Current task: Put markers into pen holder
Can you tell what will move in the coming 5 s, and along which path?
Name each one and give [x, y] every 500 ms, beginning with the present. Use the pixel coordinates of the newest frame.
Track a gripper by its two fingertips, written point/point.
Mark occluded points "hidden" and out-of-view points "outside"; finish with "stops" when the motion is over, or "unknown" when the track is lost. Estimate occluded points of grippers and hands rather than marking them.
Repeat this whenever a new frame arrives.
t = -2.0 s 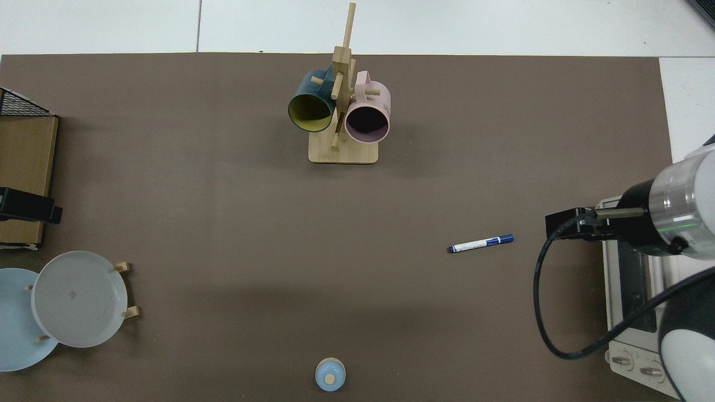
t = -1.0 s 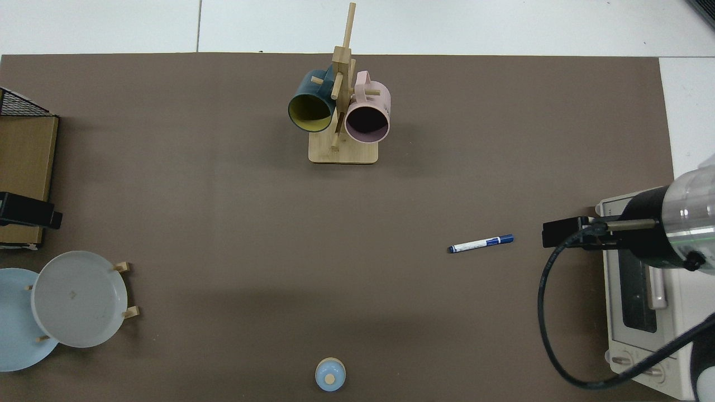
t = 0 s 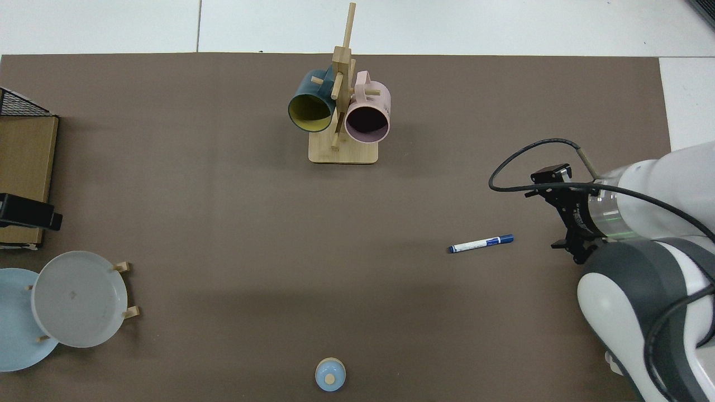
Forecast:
blue and white marker: [481, 243] [481, 243] [481, 243] [481, 243] [481, 243] [482, 238] [486, 232] [484, 225] [430, 242] [362, 265] [337, 269]
robot's left gripper: [53, 224]/outside [61, 225]/outside [64, 225]/[0, 220] [66, 234]/[2, 228] [68, 235]/[5, 230] [72, 237]/[9, 230] [84, 238]/[20, 229] [104, 239]/[42, 228] [131, 252]/[80, 220] [174, 250]/[148, 196] [297, 253]/[279, 204]
robot's right gripper: [557, 242]/[531, 196] [530, 250]/[515, 208] [513, 261]/[502, 222] [499, 262]/[488, 225] [493, 253]/[487, 230] [487, 243]/[485, 236] [491, 238]/[489, 231] [509, 220]/[506, 211] [443, 241]/[439, 231] [372, 268]/[369, 257] [352, 271]/[350, 261]

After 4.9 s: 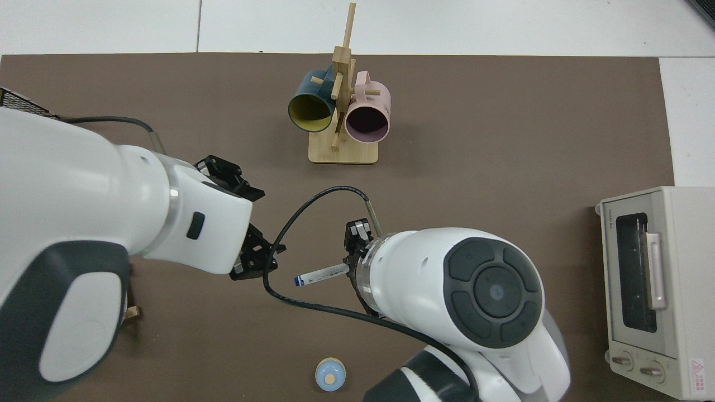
blue and white marker: [336, 270] [337, 266] [334, 264] [334, 259] [333, 259] [333, 254] [337, 246] [300, 206] [177, 166] [55, 157] hidden
robot's left gripper: [276, 247]/[256, 197] [332, 266]/[319, 225] [338, 270]/[328, 237] [341, 266]/[337, 252] [340, 264]/[337, 254] [339, 261]/[336, 252] [336, 257]/[332, 247] [298, 224]/[293, 215] [159, 185]/[152, 177] [41, 180]/[32, 172] outside
robot's right gripper: [352, 272]/[350, 262] [354, 268]/[352, 257] [354, 263]/[351, 252] [353, 259]/[351, 248] [353, 259]/[351, 248] [354, 261]/[350, 243] [370, 274]/[357, 217] [443, 245]/[417, 193] [496, 220]/[448, 191] [553, 213]/[496, 209] [559, 222]/[502, 226]

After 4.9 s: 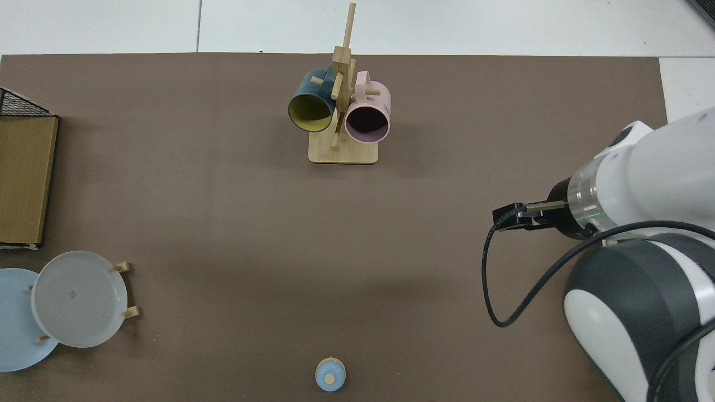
robot's right gripper: [558, 221]/[502, 224] [577, 219]/[517, 226] [606, 205]/[542, 213] [617, 206]/[553, 212] stops

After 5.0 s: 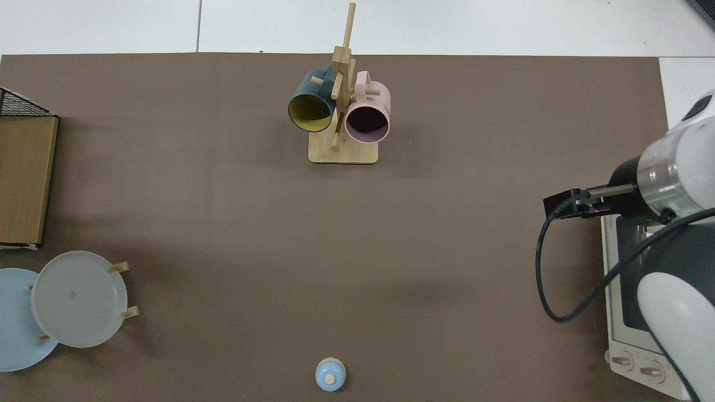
robot's left gripper: outside outside outside outside outside [28, 221]/outside [98, 224]/[38, 207] [107, 220]/[45, 209] [108, 204]/[45, 202] [107, 199]/[43, 196] [108, 199]/[44, 196]

